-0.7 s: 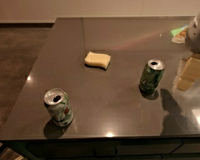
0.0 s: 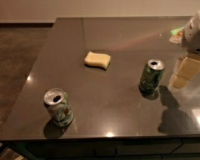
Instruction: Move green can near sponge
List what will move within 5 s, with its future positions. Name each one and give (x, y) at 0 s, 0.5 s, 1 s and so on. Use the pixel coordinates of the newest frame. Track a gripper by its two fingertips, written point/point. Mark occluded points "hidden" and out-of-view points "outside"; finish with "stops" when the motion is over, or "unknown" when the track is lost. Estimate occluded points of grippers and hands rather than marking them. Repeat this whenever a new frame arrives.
dark green soda can: (152, 77) (152, 77) (152, 77) (151, 77) (151, 77) (147, 73) (136, 67) (125, 63) (118, 62) (113, 61) (113, 62)
robot gripper: (173, 90)/(170, 40) (167, 90)/(165, 44) (161, 91)/(160, 47) (156, 89)/(155, 53) (151, 82)/(150, 65) (147, 77)/(145, 60) (137, 71)/(135, 55) (125, 66)/(124, 51) (119, 65)/(118, 50) (113, 64)/(112, 50) (113, 66)/(112, 48)

